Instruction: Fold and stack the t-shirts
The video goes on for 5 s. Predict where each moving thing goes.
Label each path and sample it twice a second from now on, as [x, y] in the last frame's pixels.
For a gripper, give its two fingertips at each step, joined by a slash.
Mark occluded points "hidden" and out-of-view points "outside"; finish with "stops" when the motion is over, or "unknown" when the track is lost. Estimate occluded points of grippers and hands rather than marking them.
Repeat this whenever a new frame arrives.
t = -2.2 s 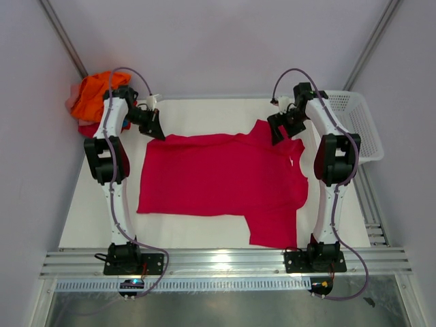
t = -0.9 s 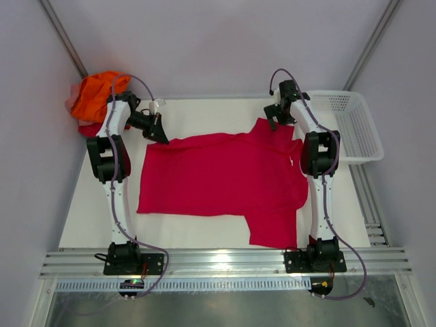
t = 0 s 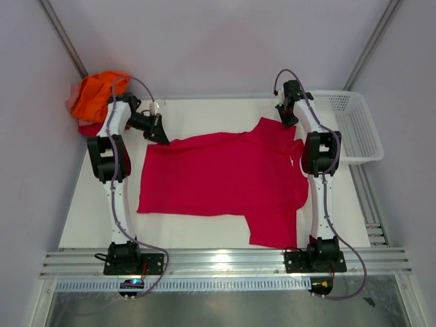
red t-shirt: [227, 178] [227, 178] [228, 176] [227, 180] [226, 183] [226, 186] stops
robot's left gripper: [170, 144]/[170, 144] [170, 144]/[170, 144] [169, 140]/[169, 140] [161, 141]/[161, 141] [154, 144]/[154, 144] [151, 150]/[151, 151] [152, 149]/[153, 149] [154, 151]/[154, 151] [155, 153]/[155, 153] [148, 151]/[148, 151] [151, 152]/[155, 171]
robot's right gripper: [286, 127]/[288, 127] [287, 128]/[287, 128] [287, 110]/[287, 110] [286, 121]/[286, 121] [290, 134]/[290, 134] [292, 157]/[292, 157] [291, 175]/[303, 162] [277, 158]/[293, 147] [261, 167]/[275, 156] [263, 165]/[278, 154] [267, 162]/[282, 149]

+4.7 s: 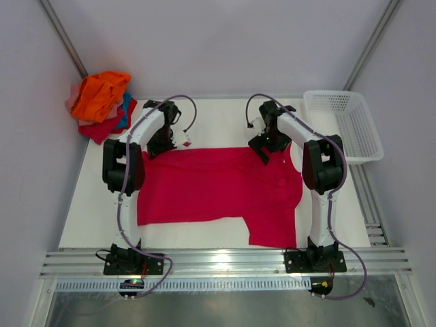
robot's left gripper: [151, 159]/[151, 159] [157, 141]/[161, 160] [156, 136]/[174, 145] [138, 155]/[155, 152] [150, 155]/[165, 152] [150, 162]/[164, 160] [138, 155]/[156, 155] [136, 157]/[154, 155] [144, 158]/[152, 157] [145, 150]/[145, 150] [143, 162]/[143, 162]
robot's right gripper: [265, 164]/[281, 152] [266, 157]/[281, 145] [262, 156]/[279, 145] [259, 161]/[276, 151] [259, 161]/[275, 150] [258, 161]/[274, 151] stops

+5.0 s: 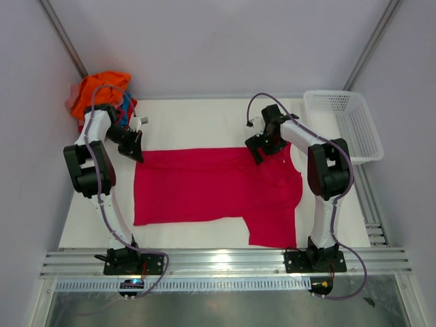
robot's left gripper: [143, 162]/[144, 162] [137, 164]/[139, 165] [130, 162]/[136, 166] [128, 144]/[141, 152] [137, 154]/[152, 155] [140, 159]/[153, 160] [141, 160]/[151, 166] [136, 168]/[145, 177] [138, 158]/[149, 168] [142, 140]/[158, 142] [151, 144]/[165, 142]
robot's right gripper: [257, 164]/[273, 154] [257, 164]/[273, 153] [257, 158]/[273, 147] [257, 158]/[273, 148] [257, 162]/[273, 151] [257, 163]/[272, 153] [257, 163]/[273, 153] [253, 142]/[269, 132] [228, 153]/[242, 141] [223, 155]/[236, 143] [224, 154]/[238, 141]

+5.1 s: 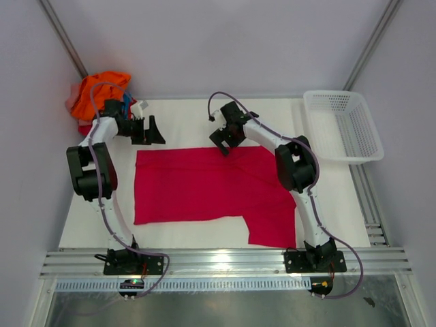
red t-shirt: [224, 187] [228, 180] stops
robot's left gripper: [152, 143]/[165, 142] [161, 151]/[173, 150] [164, 150]/[177, 151] [162, 142]/[175, 144] [163, 150]/[177, 152] [161, 155]/[171, 160] [165, 152]/[177, 153] [173, 150]/[184, 150] [173, 147]/[185, 147] [173, 146]/[185, 146] [172, 135]/[185, 136]
robot's right gripper: [225, 154]/[239, 141] [233, 146]/[248, 133] [234, 146]/[249, 133] [234, 146]/[249, 133] [234, 146]/[249, 133] [234, 146]/[249, 133] [235, 146]/[250, 132] [251, 139]/[267, 125] [267, 151]/[283, 138] [271, 151]/[287, 138] [277, 151]/[294, 137]

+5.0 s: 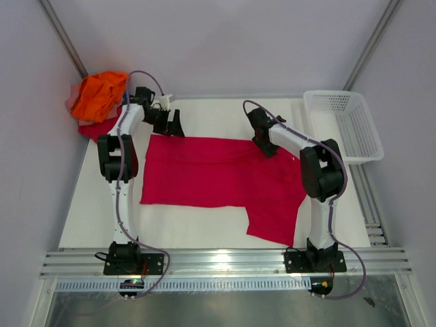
robot's left gripper: [172, 135]/[185, 136] [170, 138]/[184, 139] [160, 138]/[177, 141] stops
robot's right gripper: [278, 153]/[294, 139] [280, 158]/[296, 144] [281, 157]/[297, 143] [284, 168]/[300, 154] [286, 152]/[304, 139] [281, 146]/[297, 133] [292, 154]/[308, 140] [294, 158]/[311, 144] [280, 140]/[299, 129] [262, 155]/[278, 141] [257, 153]/[273, 139]

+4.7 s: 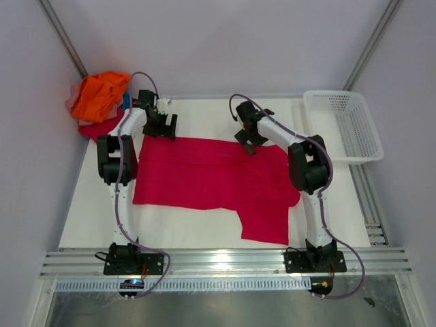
red t-shirt: [222, 181] [223, 178] [224, 171] stops
robot's left gripper: [157, 137]/[175, 140] [156, 137]/[174, 140] [155, 133]/[173, 136] [154, 122]/[172, 124] [129, 100]/[154, 101] [133, 112]/[157, 115] [158, 159]/[176, 171] [156, 162]/[171, 179] [147, 172]/[162, 190] [149, 181]/[166, 195] [146, 185]/[160, 203]
robot's right gripper: [256, 152]/[272, 138] [257, 152]/[272, 137] [256, 143]/[271, 128] [259, 137]/[276, 124] [271, 115]/[298, 105] [267, 140]/[287, 127] [267, 166]/[285, 150] [284, 188]/[297, 168] [294, 213]/[302, 189] [290, 221]/[299, 200] [294, 227]/[297, 203]

